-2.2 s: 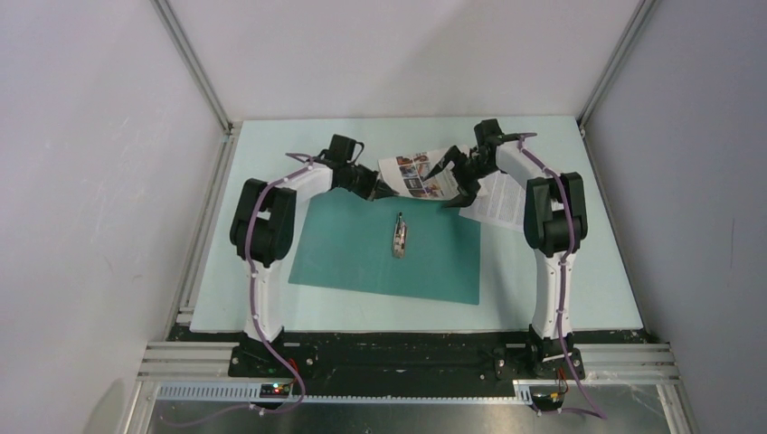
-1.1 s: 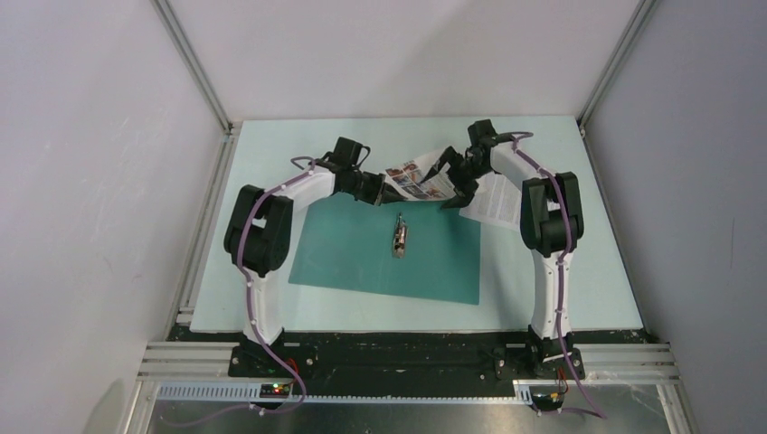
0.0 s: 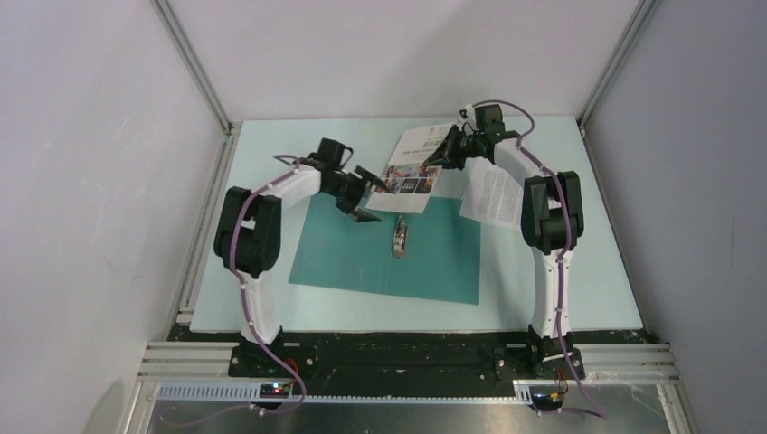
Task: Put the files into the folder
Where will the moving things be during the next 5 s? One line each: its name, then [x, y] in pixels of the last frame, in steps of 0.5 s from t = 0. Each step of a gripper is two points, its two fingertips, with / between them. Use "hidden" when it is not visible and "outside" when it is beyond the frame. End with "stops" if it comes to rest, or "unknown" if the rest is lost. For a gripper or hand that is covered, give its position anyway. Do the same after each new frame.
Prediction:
colour brochure with photos: [411, 169] [390, 163] [394, 200] [388, 220] [373, 219] [356, 227] [356, 234] [353, 231] [347, 221] [344, 226] [339, 228]
robot's left gripper: [380, 219]/[392, 194] [300, 203]/[324, 185] [267, 274]/[293, 253] [274, 282]/[298, 259] [287, 280]/[308, 258] [287, 280]/[308, 258] [291, 279]/[311, 259] [296, 279]/[316, 260] stops
robot's right gripper: [425, 164]/[425, 164] [395, 158]/[395, 158] [404, 195]/[404, 195] [403, 214]/[403, 214] [385, 217]/[385, 217] [369, 220]/[369, 220] [377, 227]/[377, 227] [370, 228]/[370, 228] [363, 210]/[363, 210] [359, 217]/[359, 217] [355, 216]/[355, 216]

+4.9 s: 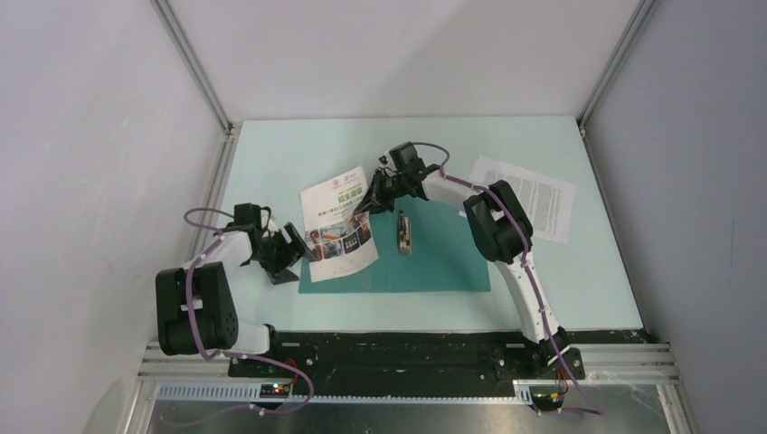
colour brochure with photos: [338, 225] [344, 240] [348, 246] [353, 251] [355, 256] stops
teal folder with metal clip: [395, 242] [397, 247] [402, 250] [406, 252] [408, 258] [410, 265] stops
robot's left gripper: [298, 279]/[318, 260] [300, 278]/[319, 260] [303, 279]/[321, 260] [312, 278]/[328, 257] [313, 278]/[329, 257] [312, 278]/[331, 255] [305, 275]/[327, 253] [280, 236]/[308, 220] [278, 223]/[307, 212] [300, 203]/[330, 196] [403, 168]/[429, 164]
robot's right gripper: [355, 214]/[355, 214] [361, 231]/[364, 233] [363, 232]/[363, 232] [368, 245]/[368, 245] [376, 253]/[376, 253] [380, 258]/[380, 258] [382, 238]/[408, 244] [414, 220]/[434, 205] [431, 259]/[429, 229] [475, 202]/[496, 186] [551, 194]/[579, 204]

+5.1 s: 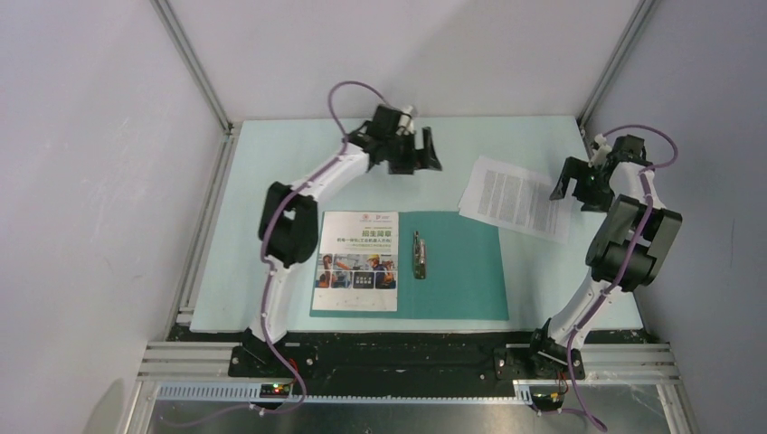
white printed sheet: [518, 198] [518, 198] [518, 198] [519, 198] [521, 197] [520, 196] [509, 187] [467, 174] [454, 182] stops
robot's left gripper: [416, 173]/[441, 169] [452, 205]/[475, 197] [456, 210]/[476, 200] [468, 209]/[485, 198] [477, 205]/[493, 192] [478, 211]/[483, 207] [469, 193]/[469, 193] [414, 161]/[414, 161] [421, 192]/[421, 192] [423, 190]/[423, 190] [432, 196]/[432, 196]
robot's right gripper: [552, 198]/[581, 208] [558, 213]/[584, 229] [555, 213]/[580, 230] [550, 209]/[574, 226] [548, 209]/[572, 225] [547, 208]/[571, 225] [544, 198]/[572, 215] [467, 177]/[489, 199] [452, 186]/[468, 211] [453, 197]/[471, 223] [447, 188]/[464, 211]

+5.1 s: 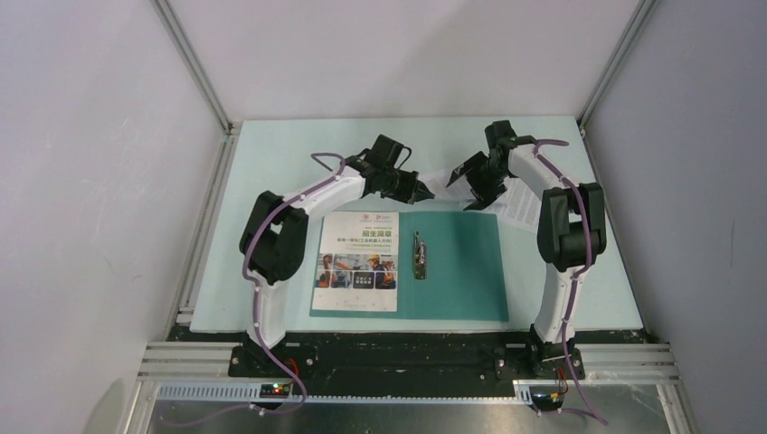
white printed sheet: [453, 185] [450, 181] [442, 177] [462, 193] [465, 240] [464, 253] [461, 260] stops
robot's left gripper: [432, 196]/[432, 196] [434, 200]/[434, 199] [421, 210]/[432, 183] [324, 165]/[342, 142] [305, 185]/[327, 167] stops
robot's right gripper: [449, 188]/[464, 209] [454, 194]/[457, 198] [455, 181]/[455, 181] [477, 174]/[477, 174] [484, 246]/[484, 246] [482, 249]/[482, 249] [480, 261]/[480, 261] [480, 260]/[480, 260] [478, 263]/[478, 263] [473, 259]/[487, 264] [488, 250]/[515, 262]

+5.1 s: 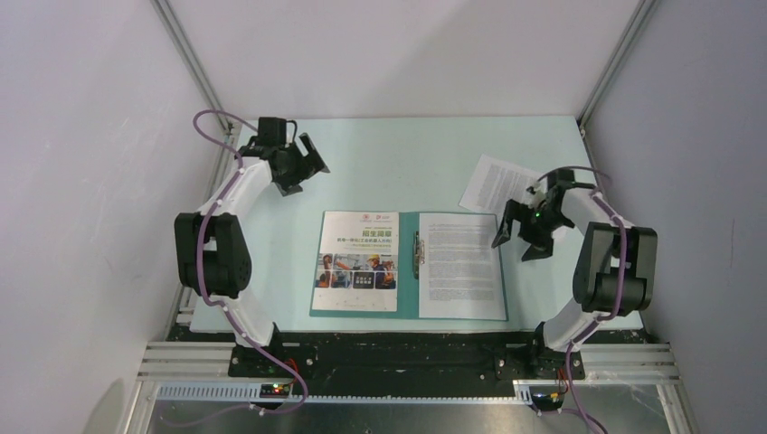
robot's left gripper: [303, 188]/[328, 171] [380, 173]/[406, 162] [442, 196]/[466, 187] [457, 199]/[477, 188] [472, 203]/[488, 189] [484, 205]/[492, 198] [459, 186]/[464, 183] [459, 191]/[470, 182] [468, 194]/[475, 188] [467, 190]/[478, 180] [458, 186]/[473, 171]
robot's right gripper: [494, 245]/[521, 258] [538, 204]/[566, 216] [563, 213]/[590, 228] [556, 208]/[581, 224] [552, 207]/[576, 223] [550, 205]/[574, 221] [550, 200]/[574, 217] [552, 197]/[578, 213] [554, 204]/[579, 220] [556, 206]/[582, 222] [557, 189]/[583, 203]

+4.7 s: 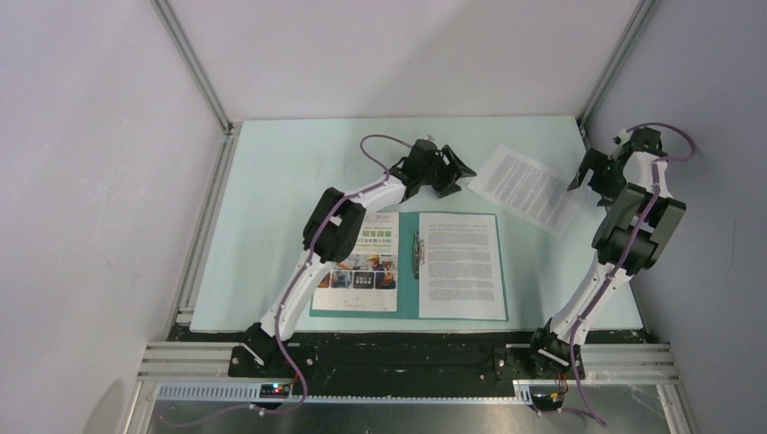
white printed sheet: [527, 189] [527, 189] [528, 189] [529, 189] [512, 187] [457, 178] [439, 183] [440, 183] [439, 175] [433, 169] [428, 173]
robot's left gripper: [459, 187]/[473, 173] [461, 186]/[476, 172] [466, 186]/[481, 172] [481, 188]/[487, 182] [470, 184]/[470, 184] [404, 152]/[404, 152] [391, 171]/[391, 171] [397, 172]/[397, 172] [401, 173]/[401, 173] [401, 181]/[403, 172] [357, 168]/[367, 142]
robot's right gripper: [569, 189]/[597, 204] [540, 185]/[564, 198] [529, 184]/[552, 196] [527, 185]/[549, 197] [523, 185]/[545, 199] [479, 173]/[502, 190] [453, 187]/[472, 213] [447, 197]/[466, 223] [449, 186]/[460, 199] [452, 187]/[452, 187] [456, 159]/[456, 159]

